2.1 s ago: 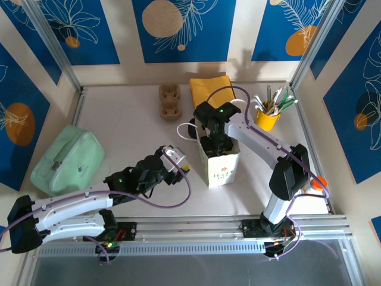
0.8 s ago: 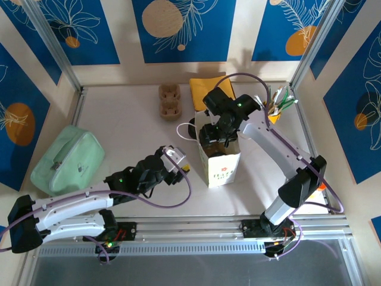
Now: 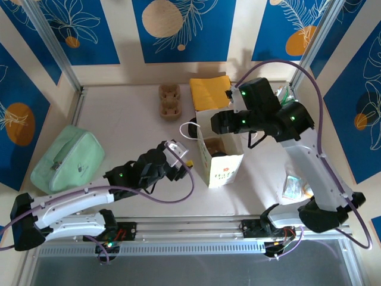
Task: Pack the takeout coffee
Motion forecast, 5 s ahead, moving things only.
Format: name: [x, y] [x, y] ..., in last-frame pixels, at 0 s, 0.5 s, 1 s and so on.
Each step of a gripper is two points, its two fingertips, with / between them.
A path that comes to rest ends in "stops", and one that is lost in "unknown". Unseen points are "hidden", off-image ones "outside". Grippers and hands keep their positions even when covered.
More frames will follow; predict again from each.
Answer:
white paper bag: [220, 150] [220, 150] [220, 150] [220, 149] [218, 148] [212, 147] [198, 146] [181, 145] [176, 145] stops
cardboard carrier with lidded coffee cup: [217, 154] [217, 154] [217, 154] [217, 154] [215, 154] [210, 153] [198, 152] [182, 151] [178, 151] stops
robot's left gripper: [175, 146]/[190, 161] [181, 135]/[199, 144] [192, 135]/[209, 139] [199, 137]/[209, 139] [199, 135]/[203, 135] [195, 131]/[196, 131] [178, 128]/[179, 128] [161, 128]/[161, 128] [152, 130]/[162, 130] [151, 124]/[164, 125] [154, 123]/[166, 125]
robot's right gripper: [215, 123]/[231, 121] [235, 121]/[252, 122] [241, 122]/[257, 125] [243, 122]/[258, 126] [245, 121]/[261, 125] [244, 121]/[259, 125] [234, 112]/[249, 115] [216, 103]/[232, 103] [212, 97]/[229, 96] [250, 93]/[266, 95] [273, 102]/[283, 105]

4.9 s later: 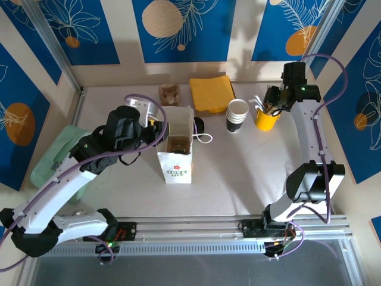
wooden stirrer: [271, 106] [271, 106] [271, 106] [271, 106] [271, 106] [273, 105] [277, 102] [281, 99] [285, 96] [248, 106] [211, 116]
robot's left gripper: [153, 122]/[166, 124] [154, 124]/[166, 126] [155, 124]/[166, 126] [155, 124]/[166, 127] [155, 124]/[166, 127] [155, 124]/[166, 127] [155, 125]/[167, 127] [155, 125]/[167, 127] [154, 125]/[166, 127] [148, 125]/[159, 127] [126, 125]/[139, 126]
robot's right gripper: [271, 100]/[283, 103] [278, 106]/[286, 109] [282, 105]/[289, 109] [280, 108]/[286, 111] [283, 108]/[287, 110] [282, 109]/[286, 111] [283, 111]/[284, 112] [289, 108]/[290, 108] [295, 95]/[296, 96] [253, 91]/[255, 91] [210, 102]/[211, 102]

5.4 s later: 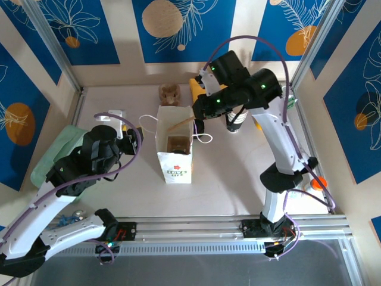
wooden stirrer: [182, 123] [176, 132] [178, 142] [180, 147] stops
robot's left gripper: [125, 127]/[138, 127] [126, 127]/[139, 128] [126, 127]/[139, 128] [126, 127]/[139, 128] [126, 127]/[139, 128] [124, 130]/[138, 131] [123, 131]/[137, 132] [122, 132]/[137, 133] [125, 132]/[140, 134] stops
robot's right gripper: [196, 114]/[197, 113] [184, 119]/[186, 119] [176, 118]/[181, 117] [186, 92]/[196, 89] [203, 81]/[214, 79] [205, 88]/[217, 87] [204, 93]/[216, 92] [205, 97]/[217, 96] [206, 99]/[219, 98] [207, 100]/[219, 99] [208, 102]/[216, 101]

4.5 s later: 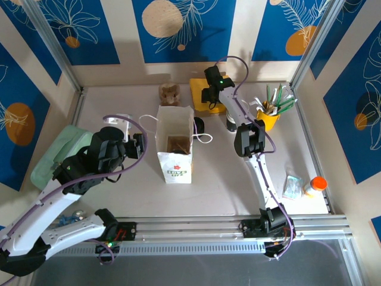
yellow napkin: [212, 93] [212, 93] [212, 93] [211, 92] [209, 84] [205, 73] [192, 79] [173, 103] [165, 119] [167, 128] [172, 135]
robot's right gripper: [207, 100]/[219, 99] [208, 102]/[216, 101] [207, 101]/[212, 101] [206, 100]/[210, 100] [207, 92]/[207, 92] [208, 73]/[208, 73] [197, 77]/[197, 77] [176, 107]/[176, 107] [171, 120]/[171, 120] [174, 135]/[174, 135] [181, 141]/[181, 141]

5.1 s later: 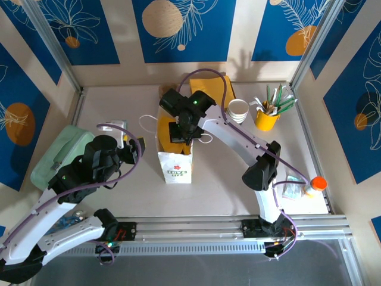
robot's right gripper: [182, 141]/[182, 141] [179, 135]/[184, 135] [175, 126]/[181, 125] [169, 116]/[177, 114] [180, 94]/[192, 91] [199, 76]/[213, 73] [205, 78]/[220, 75] [206, 88]/[220, 86] [206, 93]/[219, 91] [208, 97]/[221, 95] [208, 99]/[222, 98]

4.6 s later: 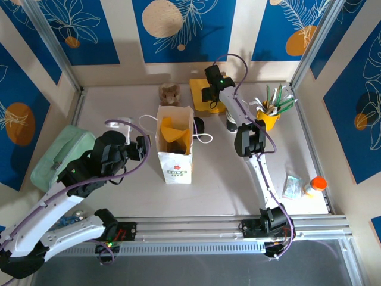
yellow napkin: [212, 94] [212, 94] [212, 94] [212, 94] [212, 94] [210, 94] [209, 94] [209, 94] [209, 94] [209, 91] [197, 94]
robot's right gripper: [208, 98]/[221, 97] [209, 99]/[222, 98] [209, 101]/[221, 100] [210, 101]/[217, 101] [210, 100]/[214, 100] [210, 94]/[212, 94] [210, 92]/[213, 92] [210, 92]/[213, 92] [210, 92]/[213, 92] [212, 83]/[214, 83] [215, 68]/[215, 68]

